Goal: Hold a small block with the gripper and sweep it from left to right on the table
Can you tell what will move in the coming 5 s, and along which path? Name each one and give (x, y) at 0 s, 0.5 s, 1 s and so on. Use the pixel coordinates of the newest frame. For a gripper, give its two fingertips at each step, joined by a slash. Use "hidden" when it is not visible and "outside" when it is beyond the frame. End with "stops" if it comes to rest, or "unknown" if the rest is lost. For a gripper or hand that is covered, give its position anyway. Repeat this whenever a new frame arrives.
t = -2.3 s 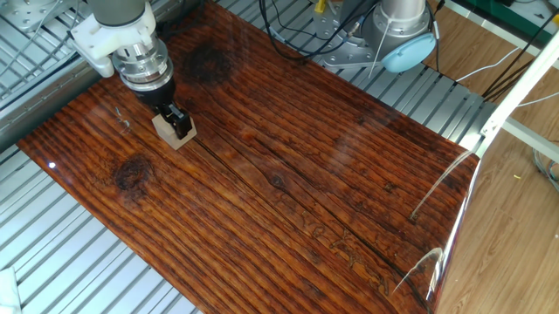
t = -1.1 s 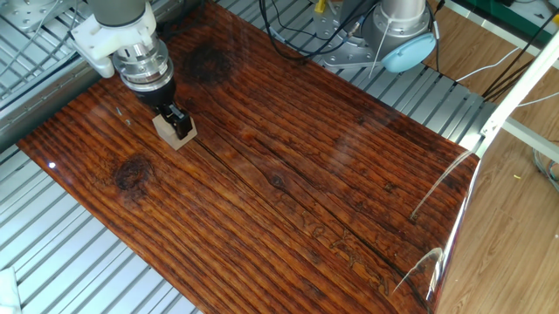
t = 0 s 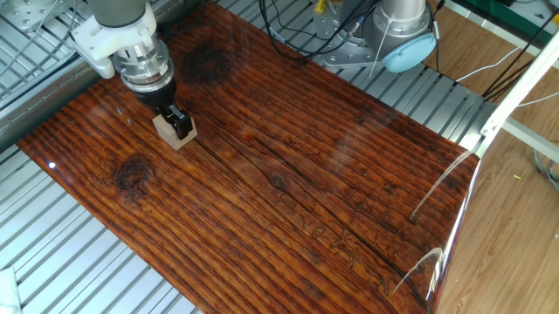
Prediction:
small wooden block: (175, 130) (176, 130) (178, 131) (180, 132) (181, 131) (183, 130) (184, 129) stops
gripper: (177, 132)/(176, 132) (178, 133)/(178, 133) (179, 133)/(178, 133) (181, 132)/(181, 132) (182, 132)/(182, 132) (182, 133)/(182, 133) (186, 131)/(186, 130) (185, 130)/(184, 130) (186, 131)/(185, 131) stops

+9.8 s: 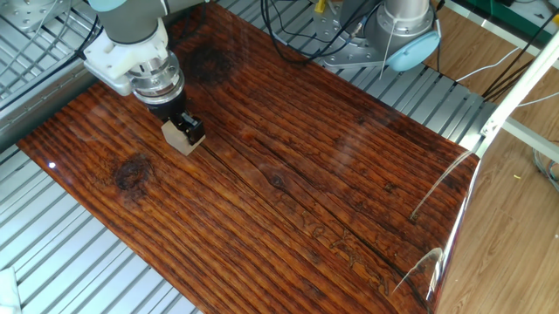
small wooden block: (183, 135) (183, 135) (182, 135) (181, 136) (177, 139) (171, 144) (171, 147) (173, 148) (176, 146) stops
gripper: (182, 138)/(182, 138) (181, 138)/(181, 138) (181, 138)/(180, 138) (182, 140)/(181, 140) (178, 145)/(178, 145) (171, 148)/(170, 148) (170, 152)/(170, 152) (173, 152)/(172, 152) (178, 148)/(178, 148) (182, 147)/(182, 147) (183, 148)/(183, 148)

